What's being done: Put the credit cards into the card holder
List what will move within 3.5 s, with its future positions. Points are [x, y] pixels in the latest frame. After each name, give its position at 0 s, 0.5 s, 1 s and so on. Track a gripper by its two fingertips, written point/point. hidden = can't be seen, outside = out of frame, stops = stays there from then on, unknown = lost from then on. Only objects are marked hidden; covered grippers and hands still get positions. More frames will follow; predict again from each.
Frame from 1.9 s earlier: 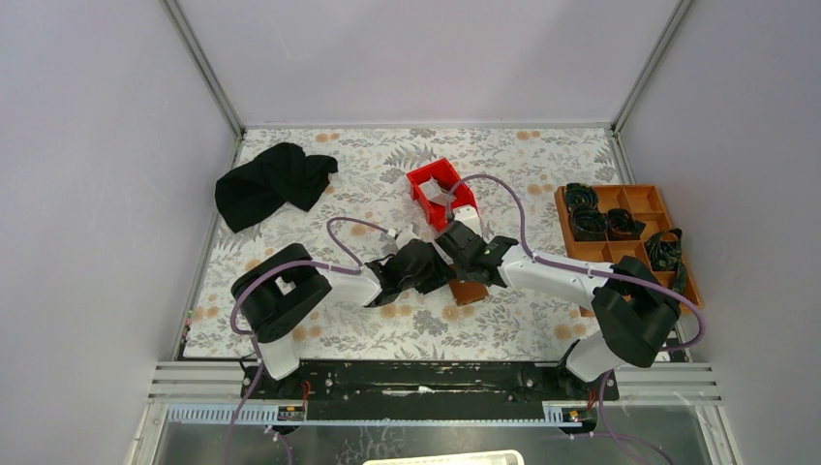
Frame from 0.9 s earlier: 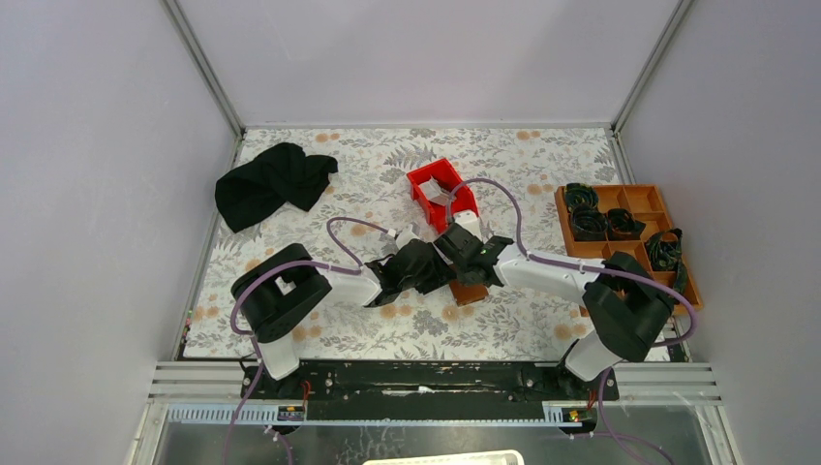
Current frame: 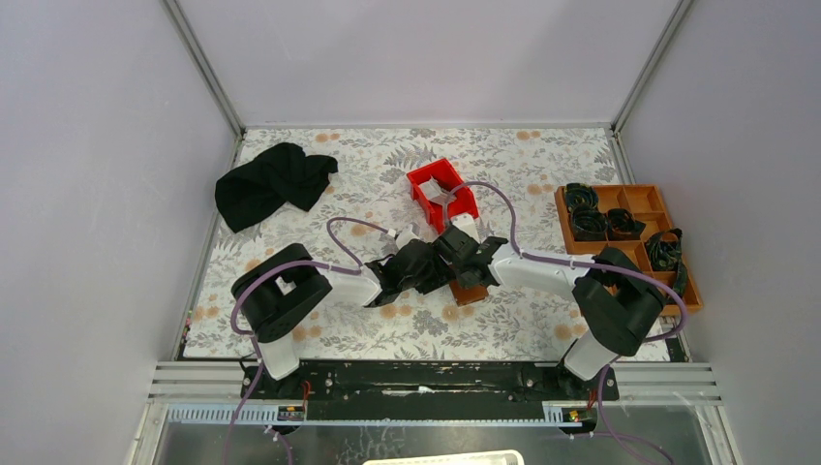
robot's right gripper: [469, 277]/[476, 275] [469, 276]/[474, 275] [470, 276]/[474, 274] [473, 274]/[473, 274] [475, 273]/[475, 273] [481, 272]/[481, 272] stops

